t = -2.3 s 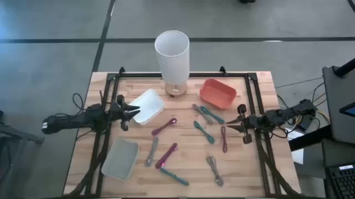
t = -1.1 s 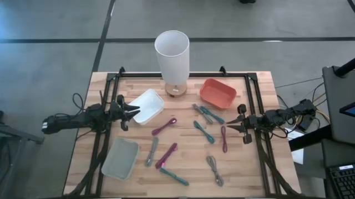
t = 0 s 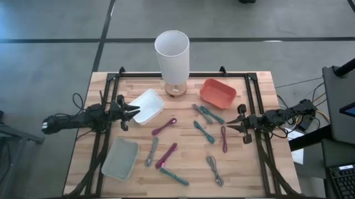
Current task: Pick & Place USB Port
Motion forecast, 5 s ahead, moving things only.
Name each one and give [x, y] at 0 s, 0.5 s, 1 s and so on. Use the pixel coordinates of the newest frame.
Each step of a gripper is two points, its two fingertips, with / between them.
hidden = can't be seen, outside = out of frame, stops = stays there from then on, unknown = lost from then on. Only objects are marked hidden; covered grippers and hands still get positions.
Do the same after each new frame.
robot's left gripper: [140, 109]/[141, 112] [140, 108]/[141, 111] [139, 105]/[140, 108] [141, 110]/[141, 114] [143, 105]/[144, 112] [153, 114]/[154, 121] [155, 128]/[156, 135] [154, 136]/[157, 142] [152, 140]/[156, 145] [153, 141]/[155, 144] [159, 143]/[159, 144]
robot's right gripper: [227, 126]/[227, 124] [227, 125]/[227, 124] [227, 125]/[227, 123] [228, 120]/[228, 118] [221, 122]/[221, 117] [209, 125]/[209, 118] [205, 121]/[206, 113] [202, 123]/[203, 116] stops

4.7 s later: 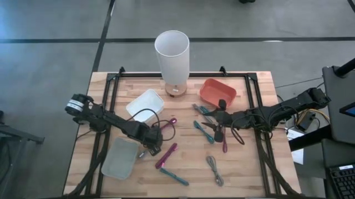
gray coiled USB cable: [150, 148] [154, 147] [144, 142] hidden hidden [120, 159] [124, 158] [131, 156] stops
gray rectangular tray: [120, 158] [118, 157] [118, 157] [118, 157] [118, 157] [118, 157] [120, 156] [125, 154] stops
robot's left gripper: [154, 142]/[155, 143] [162, 144]/[162, 144] [153, 136]/[153, 136] [135, 142]/[135, 142] [126, 148]/[126, 148] [129, 150]/[130, 150] [135, 146]/[137, 147] [142, 140]/[144, 141] [144, 136]/[146, 138] [145, 133]/[147, 135] [146, 132]/[148, 134]
robot's right gripper: [202, 122]/[203, 115] [202, 122]/[203, 115] [202, 122]/[203, 115] [202, 123]/[203, 116] [202, 123]/[203, 116] [202, 123]/[203, 116] [202, 123]/[203, 116] [202, 126]/[203, 119] [207, 145]/[207, 139] [208, 154]/[210, 148] [210, 161]/[213, 156]

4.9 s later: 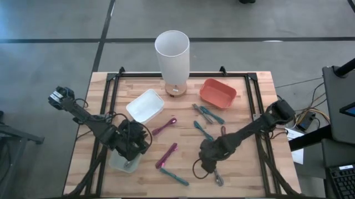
gray coiled USB cable: [215, 171] [215, 171] [213, 167] [205, 149] [197, 139] [192, 134] [188, 132] [184, 129] stops
robot's left gripper: [146, 132]/[148, 134] [147, 132]/[149, 134] [147, 132]/[149, 134] [151, 132]/[153, 135] [158, 132]/[159, 135] [162, 129]/[163, 133] [172, 126]/[173, 133] [180, 124]/[181, 131] [184, 125]/[185, 132] [185, 127]/[186, 128] [184, 129]/[184, 129]
robot's right gripper: [209, 161]/[213, 156] [212, 160]/[215, 156] [211, 159]/[211, 159] [199, 141]/[199, 141] [193, 130]/[193, 130] [194, 126]/[194, 126] [188, 125]/[188, 125] [183, 122]/[183, 122] [182, 121]/[182, 121] [182, 121]/[182, 121] [182, 124]/[183, 120]

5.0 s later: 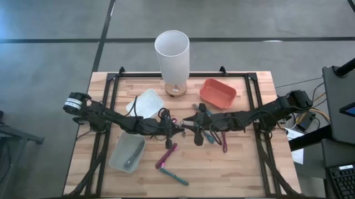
gray coiled USB cable: [183, 129] [162, 131] [142, 135] [134, 145] [130, 151] [127, 153] stops
robot's left gripper: [184, 129]/[184, 129] [166, 127]/[166, 127] [146, 132]/[146, 133] [132, 142]/[132, 142] [133, 150]/[133, 150] [130, 148]/[131, 150] [139, 146]/[141, 149] [149, 133]/[150, 136] stops
robot's right gripper: [182, 124]/[183, 120] [183, 126]/[184, 119] [183, 126]/[184, 119] [183, 126]/[184, 119] [183, 126]/[184, 119] [183, 126]/[184, 119] [185, 126]/[186, 119] [195, 118]/[198, 113] [200, 117]/[204, 112] [202, 115]/[204, 112] [201, 112]/[202, 111]

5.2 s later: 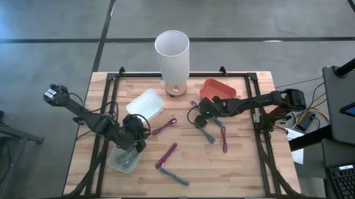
gray coiled USB cable: [200, 110] [191, 111] [182, 117] [183, 121] [182, 123] [182, 124] [176, 126] [163, 130] [150, 135] [136, 142] [131, 146]
robot's left gripper: [149, 130]/[151, 133] [153, 127]/[155, 130] [164, 124]/[166, 128] [172, 121]/[173, 125] [177, 122]/[177, 126] [177, 121]/[177, 124] [177, 123]/[177, 124] [163, 123]/[163, 124] [150, 132]/[151, 133] [136, 144]/[136, 145] [127, 147]/[127, 147]
robot's right gripper: [200, 112]/[201, 111] [192, 113]/[193, 112] [182, 118]/[183, 118] [182, 121]/[182, 120] [182, 126]/[182, 125] [182, 126]/[182, 125] [182, 128]/[182, 123] stops

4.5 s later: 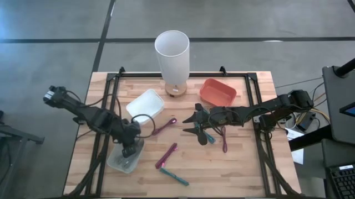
gray coiled USB cable: [136, 142] [131, 146] [126, 150] [122, 153] stops
robot's left gripper: [136, 144]/[136, 145] [127, 147]/[127, 147] [127, 146]/[128, 148] [126, 145]/[128, 147] [137, 143]/[137, 146] [146, 131]/[147, 134] [148, 130]/[149, 133] [149, 127]/[150, 130] stops
robot's right gripper: [183, 130]/[183, 123] [183, 130]/[183, 123] [183, 130]/[183, 123] [183, 130]/[183, 123] [183, 130]/[183, 123] [191, 128]/[192, 122] [199, 127]/[201, 122] [201, 128]/[204, 123] [202, 128]/[205, 124] [198, 130]/[201, 125] [198, 130]/[201, 125]

